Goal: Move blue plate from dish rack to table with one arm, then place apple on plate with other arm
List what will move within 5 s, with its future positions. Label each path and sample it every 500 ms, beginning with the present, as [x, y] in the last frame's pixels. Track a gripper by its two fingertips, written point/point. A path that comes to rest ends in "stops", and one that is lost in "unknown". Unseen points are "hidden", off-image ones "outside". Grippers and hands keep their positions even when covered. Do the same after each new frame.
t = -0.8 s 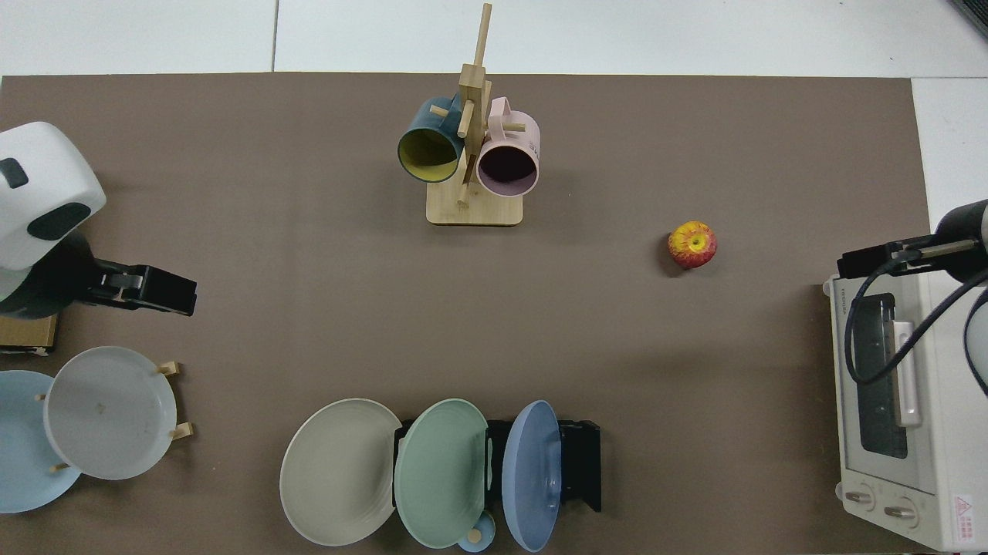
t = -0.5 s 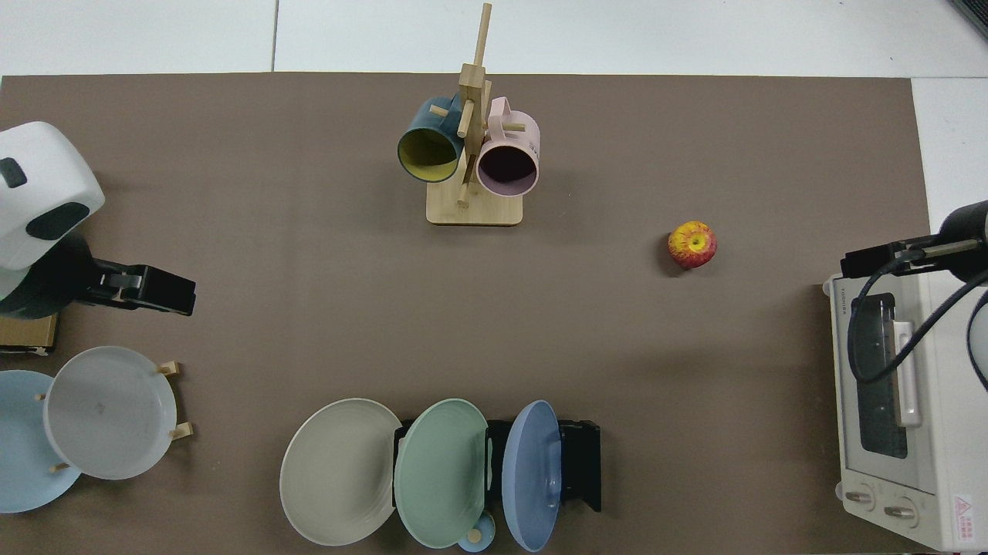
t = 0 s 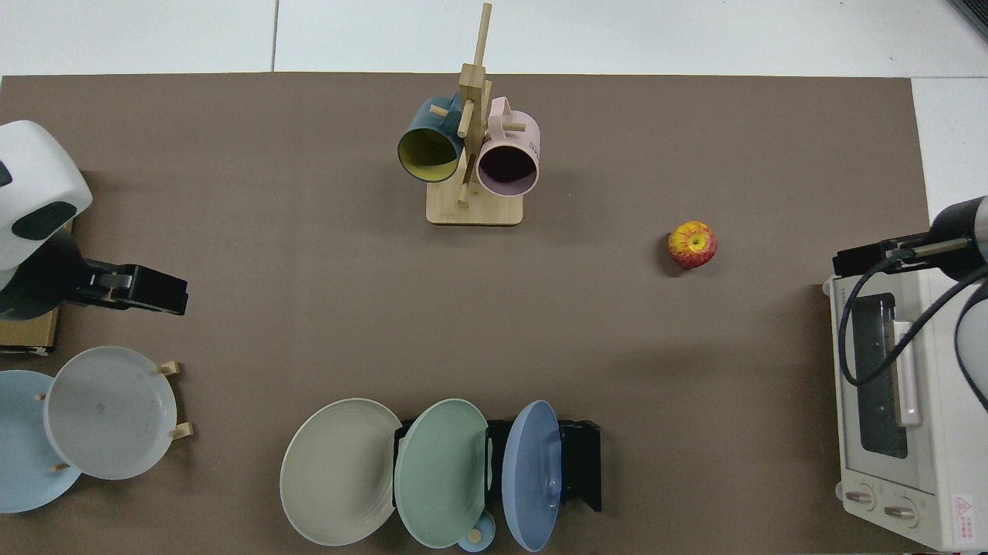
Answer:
blue plate: [531, 475] [531, 475] [531, 475] [531, 475] [531, 475] [531, 475] [531, 478] [522, 483] [484, 435] [438, 361] [408, 304]
red-yellow apple: [692, 244] [692, 244] [692, 244] [692, 244] [692, 244] [698, 237] [734, 228] [771, 233] [777, 230] [760, 229] [722, 234]
robot's left gripper: [180, 304]/[90, 297] [180, 309]/[90, 301] [271, 340]/[187, 326] [396, 384]/[319, 367] [519, 438]/[449, 422] [542, 480]/[484, 467] [523, 482]/[507, 479] [512, 493]/[506, 492] [464, 437]/[458, 436] [415, 374]/[410, 374] [366, 298]/[362, 299]
robot's right gripper: [917, 257]/[843, 268] [818, 224]/[750, 239] [737, 209]/[681, 222] [717, 220]/[665, 232] [712, 232]/[666, 243] [704, 224]/[667, 232] [748, 206]/[705, 215] [788, 215]/[740, 224] [791, 213]/[742, 222] [768, 215]/[719, 227] [722, 213]/[678, 226]

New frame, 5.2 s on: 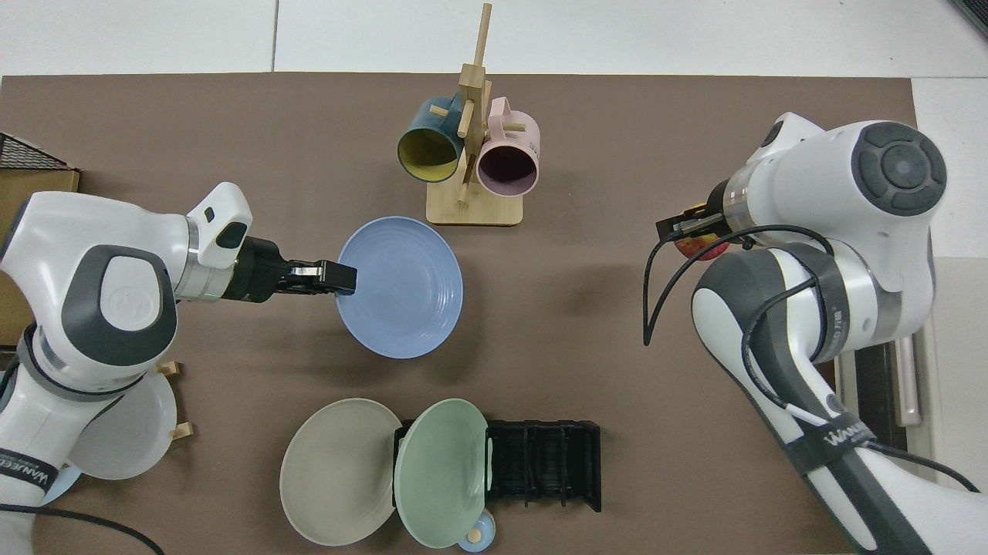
blue plate: [400, 287] [420, 288] [451, 291] [471, 293] stops
red-yellow apple: [702, 237] [681, 253] [665, 273] [589, 301] [563, 307] hidden hidden [463, 313] stops
robot's left gripper: [359, 287]/[356, 288] [384, 292]/[382, 293] [418, 291]/[407, 295] [423, 299]/[402, 303] [364, 289]/[327, 286] [265, 277]/[215, 267] [236, 284]/[163, 272] [200, 287]/[122, 275] [196, 306]/[114, 292] [193, 306]/[109, 291] [189, 304]/[104, 290]
robot's right gripper: [714, 218]/[670, 230] [696, 234]/[652, 245] [682, 253]/[638, 261] [617, 285]/[572, 290] [547, 295]/[504, 299] [486, 304]/[445, 308] [485, 299]/[446, 303] [494, 302]/[441, 308] [499, 289]/[444, 293] [569, 232]/[509, 226] [751, 205]/[687, 207]

